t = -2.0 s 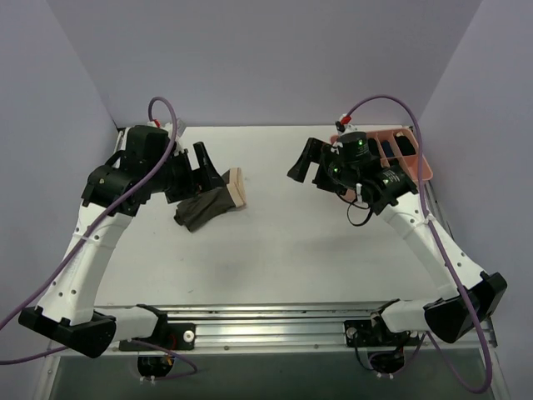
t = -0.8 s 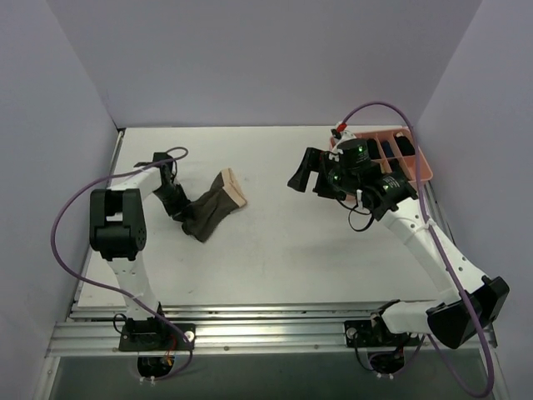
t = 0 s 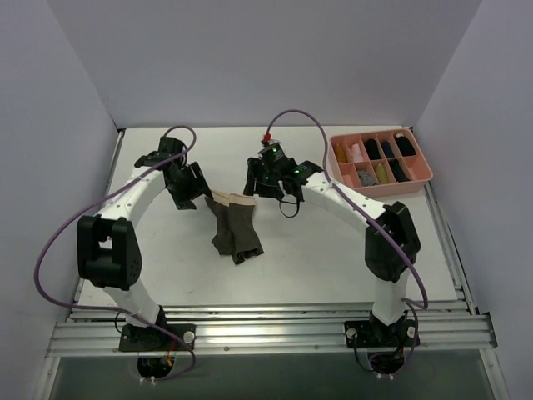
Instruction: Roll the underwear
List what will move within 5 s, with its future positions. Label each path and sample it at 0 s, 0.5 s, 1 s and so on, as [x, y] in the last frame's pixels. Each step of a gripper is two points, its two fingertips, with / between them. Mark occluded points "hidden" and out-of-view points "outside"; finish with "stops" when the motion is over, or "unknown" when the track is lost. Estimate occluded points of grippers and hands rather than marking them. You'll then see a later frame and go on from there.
dark olive underwear with beige waistband: [235, 226] [235, 226] [235, 226] [233, 224] [230, 225] [226, 227] [225, 227] [225, 227] [237, 211] [251, 206] [264, 232]
robot's left gripper: [196, 207]/[212, 197] [197, 198]/[210, 191] [207, 194]/[210, 192] [213, 188]/[213, 188] [218, 191]/[218, 191] [196, 202]/[196, 202] [191, 202]/[191, 202] [192, 204]/[192, 204] [189, 188]/[189, 188] [212, 193]/[212, 193] [212, 203]/[212, 203]
robot's right gripper: [246, 191]/[262, 193] [231, 194]/[244, 195] [228, 198]/[238, 199] [258, 197]/[261, 197] [243, 183]/[256, 182] [220, 202]/[232, 200] [204, 199]/[217, 195] [213, 203]/[216, 202] [261, 177]/[264, 177] [293, 190]/[297, 190] [292, 193]/[296, 193]

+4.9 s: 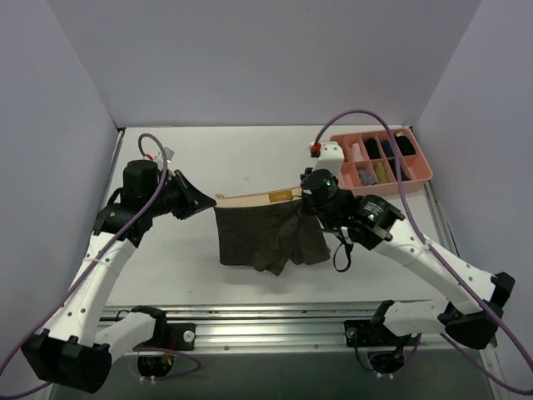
dark olive underwear with beige waistband: [269, 232] [245, 233] [239, 231] [234, 230] [231, 228] stops
robot's left gripper: [214, 201]/[214, 201] [195, 215]/[195, 215] [183, 206]/[187, 202] [200, 232]/[205, 228] [200, 238]/[205, 234] stops
robot's right gripper: [303, 192]/[306, 192] [267, 197]/[278, 195] [276, 201]/[285, 200] [258, 206]/[264, 206] [260, 201]/[266, 202] [263, 199]/[269, 200] [271, 186]/[273, 186] [267, 192]/[273, 192] [256, 204]/[262, 204] [260, 205]/[262, 205] [274, 192]/[277, 192]

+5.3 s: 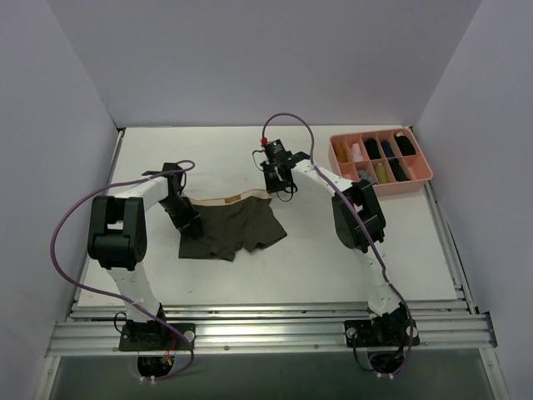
dark olive underwear with beige waistband: [230, 225] [230, 225] [230, 225] [237, 231] [241, 231] [244, 231] [245, 230] [245, 230] [248, 227] [249, 218] [249, 218]
robot's left gripper: [197, 237]/[202, 233] [199, 219]/[205, 215] [228, 189]/[233, 185] [273, 197]/[277, 193] [281, 201]/[285, 197] [280, 199]/[285, 195] [230, 176]/[237, 171] [191, 208]/[197, 202] [186, 213]/[193, 205] [188, 215]/[197, 206] [189, 225]/[197, 215]
robot's right gripper: [269, 191]/[272, 191] [277, 206]/[284, 206] [277, 236]/[282, 236] [289, 249]/[291, 249] [292, 252]/[294, 252] [300, 253]/[304, 253] [292, 222]/[300, 222] [282, 244]/[289, 244] [295, 235]/[301, 235] [291, 201]/[299, 200] [227, 242]/[236, 239]

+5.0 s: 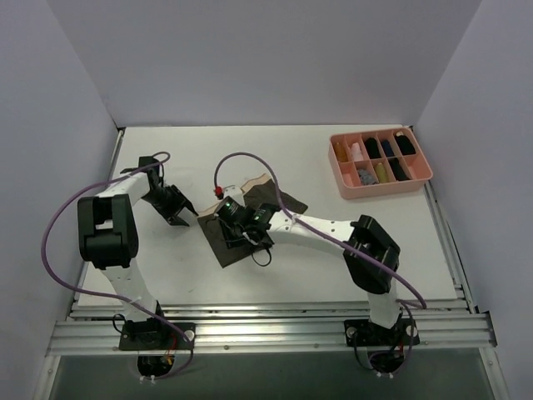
dark olive underwear with beige waistband: [249, 218] [249, 218] [249, 220] [246, 221] [238, 226] [230, 233] [231, 232] [235, 227] [246, 218] [260, 211] [269, 207]
robot's left gripper: [189, 225]/[197, 215] [192, 222]/[199, 212] [195, 222]/[201, 214] [199, 219]/[199, 219] [189, 219]/[189, 219] [177, 222]/[177, 222] [197, 205]/[197, 205] [211, 191]/[211, 191] [228, 179]/[228, 179] [257, 179]/[257, 179] [258, 179]/[266, 171]
robot's right gripper: [229, 241]/[238, 238] [218, 261]/[227, 256] [218, 264]/[227, 260] [221, 264]/[224, 263] [220, 272]/[223, 270] [218, 272]/[221, 271] [228, 251]/[230, 249] [242, 239]/[244, 239] [259, 223]/[262, 223] [279, 222]/[281, 222] [295, 207]/[301, 208]

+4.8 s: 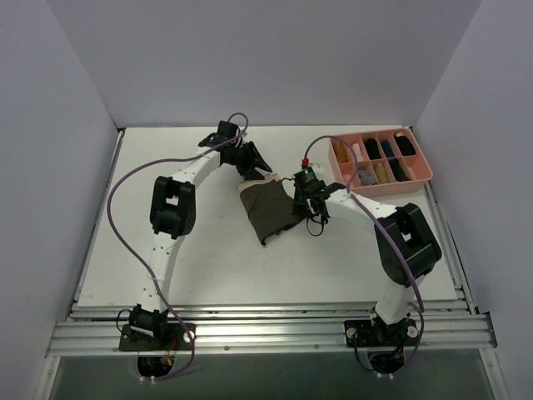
dark olive underwear with beige waistband: [269, 207] [269, 207] [265, 210] [239, 221] stops
robot's left gripper: [264, 177]/[271, 170] [233, 173]/[242, 165] [197, 205]/[207, 196] [184, 212]/[194, 203] [223, 239]/[234, 234] [219, 243]/[229, 239] [244, 246]/[254, 243] [242, 254]/[253, 252] [243, 260]/[252, 258] [247, 259]/[250, 258] [248, 259]/[248, 259]
robot's right gripper: [294, 212]/[299, 213] [298, 196]/[304, 196] [286, 212]/[292, 212] [272, 245]/[278, 245] [269, 204]/[277, 206] [268, 208]/[275, 210] [269, 209]/[276, 211] [273, 208]/[281, 211] [278, 215]/[285, 217] [277, 216]/[282, 217] [282, 213]/[285, 213]

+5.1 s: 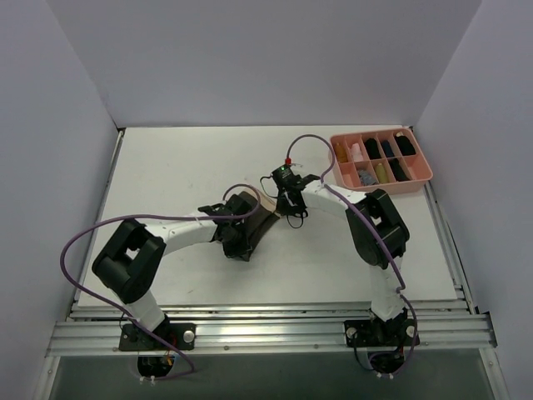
robot's left gripper: [248, 259]/[248, 259] [243, 263]/[245, 262] [236, 242]/[244, 241] [232, 240]/[243, 239] [237, 238]/[247, 239] [235, 247]/[244, 247] [241, 249]/[241, 249] [238, 248]/[240, 248] [238, 251]/[243, 251] [238, 253]/[244, 254] [242, 253]/[242, 253]
robot's right gripper: [283, 213]/[285, 213] [284, 214]/[287, 214] [277, 209]/[283, 211] [271, 211]/[278, 213] [272, 212]/[275, 212] [272, 212]/[274, 213] [275, 219]/[277, 220] stops

